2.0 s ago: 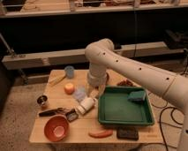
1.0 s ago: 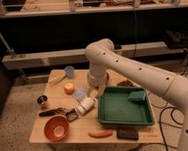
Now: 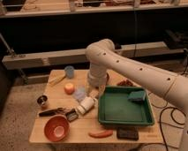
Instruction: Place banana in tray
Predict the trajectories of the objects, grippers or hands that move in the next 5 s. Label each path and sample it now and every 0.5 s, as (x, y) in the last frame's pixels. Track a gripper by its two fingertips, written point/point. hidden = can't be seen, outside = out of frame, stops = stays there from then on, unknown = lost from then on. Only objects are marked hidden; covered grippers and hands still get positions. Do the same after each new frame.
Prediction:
robot's right gripper: (101, 94)/(87, 96) (99, 88)/(85, 89) (97, 79)/(82, 78) (88, 70)/(75, 66) (85, 69)/(72, 64) (80, 70)/(68, 65) (66, 73)/(56, 69) (67, 75)/(48, 67) (65, 74)/(45, 67) (61, 74)/(42, 68) (61, 74)/(42, 70)

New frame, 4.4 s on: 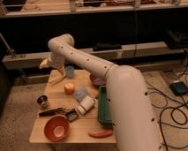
pale yellow banana: (57, 80) (57, 80) (57, 80) (57, 80) (57, 80) (57, 80) (57, 80) (57, 80) (57, 80) (56, 77) (52, 71)
robot's right gripper: (61, 74)/(42, 68) (61, 74)/(42, 70) (61, 75)/(43, 71) (60, 76)/(42, 74) (60, 77)/(43, 75) (64, 78)/(47, 75) (64, 78)/(47, 75) (64, 78)/(48, 75) (63, 80)/(49, 78) (57, 81)/(52, 81) (53, 73)/(52, 73)

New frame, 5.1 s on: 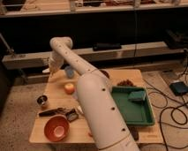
pale yellow banana: (52, 70) (68, 69) (84, 69) (100, 69) (113, 79) (118, 84) (117, 89) (115, 97) (113, 103) (112, 106) (112, 106)
robot's right gripper: (53, 71)/(52, 71) (65, 63)/(64, 62) (84, 65)/(83, 65) (102, 72)/(101, 72) (122, 85)/(121, 85) (125, 88)/(124, 88) (123, 93)/(122, 94) (121, 101)/(120, 101) (118, 107)/(117, 107) (119, 109)/(113, 111) (120, 108)/(112, 111)

